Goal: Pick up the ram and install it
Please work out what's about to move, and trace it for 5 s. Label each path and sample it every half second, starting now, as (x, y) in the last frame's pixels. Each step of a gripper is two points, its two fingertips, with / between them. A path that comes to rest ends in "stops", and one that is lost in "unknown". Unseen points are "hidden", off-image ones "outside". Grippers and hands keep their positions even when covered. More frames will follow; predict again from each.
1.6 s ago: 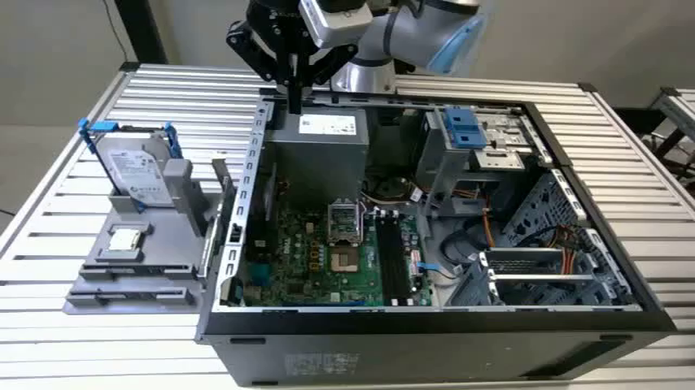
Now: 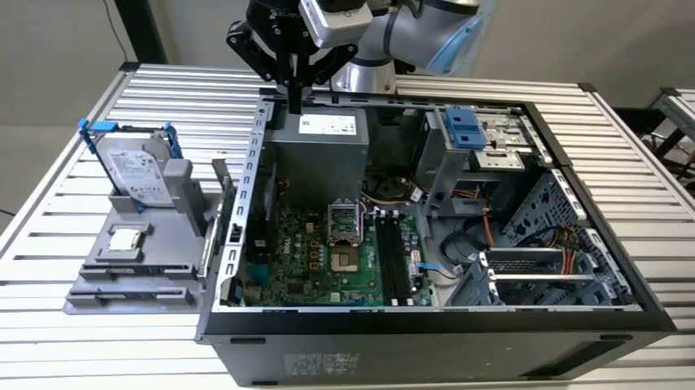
gripper: (297, 110)/(297, 110) (297, 110)/(297, 110) (291, 109)/(291, 109) (285, 108)/(285, 108) (280, 108)/(280, 108) (275, 108)/(275, 108) (270, 107)/(270, 107) (265, 107)/(265, 107) (259, 106)/(259, 106) (254, 105)/(254, 105) (251, 105)/(251, 105)

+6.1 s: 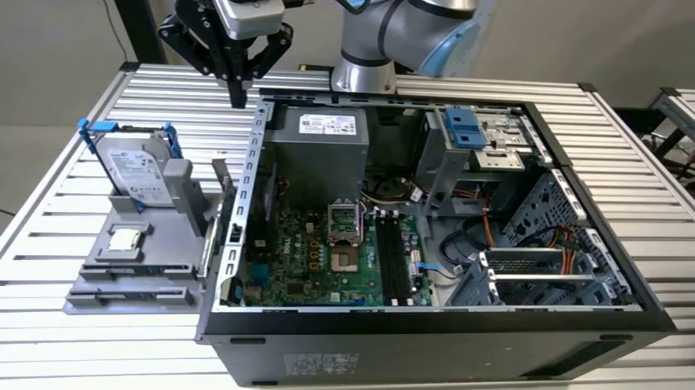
gripper: (241, 104)/(241, 104) (233, 103)/(233, 103) (227, 103)/(227, 103) (220, 101)/(220, 101) (211, 100)/(211, 100) (202, 99)/(202, 99) (194, 99)/(194, 99) (184, 98)/(184, 98) (177, 96)/(177, 96) (170, 95)/(170, 95) (162, 94)/(162, 94)

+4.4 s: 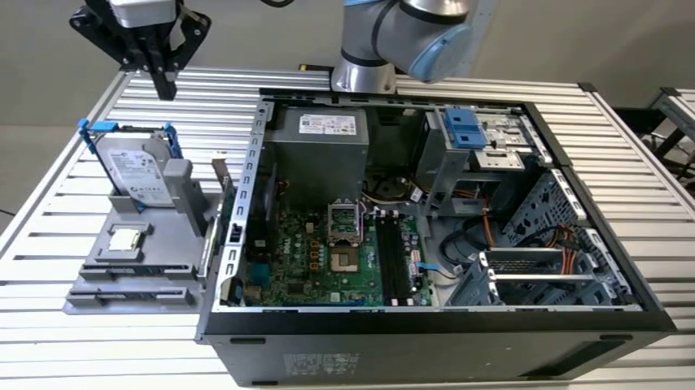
gripper: (172, 95)/(172, 95) (163, 94)/(163, 94) (154, 93)/(154, 93) (145, 93)/(145, 93) (135, 93)/(135, 93) (124, 93)/(124, 93) (114, 94)/(114, 94) (109, 93)/(109, 93) stops

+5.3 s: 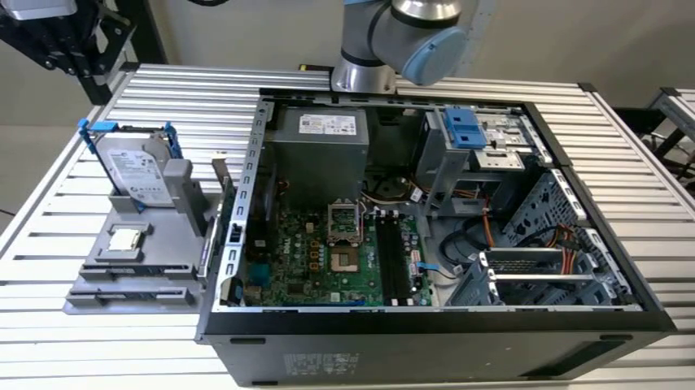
gripper: (105, 100)/(105, 100) (102, 105)/(102, 105) (99, 111)/(99, 111) (96, 117)/(96, 117) (92, 123)/(92, 123) (88, 129)/(88, 129) (84, 135)/(84, 135) (81, 141)/(81, 141) (77, 147)/(77, 147) (73, 154)/(73, 154) (68, 162)/(68, 162)

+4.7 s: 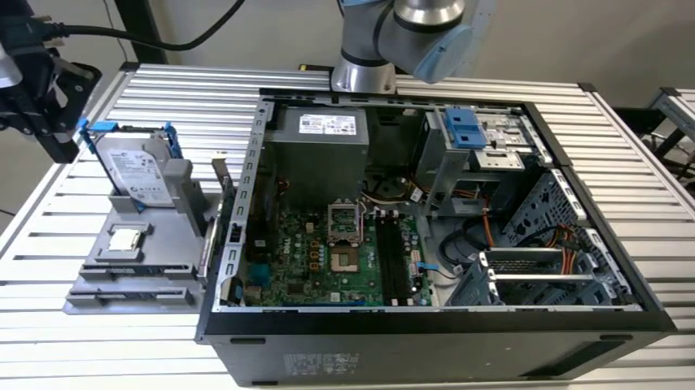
gripper: (71, 157)/(71, 157) (66, 166)/(66, 166) (59, 175)/(59, 175) (52, 187)/(52, 187) stops

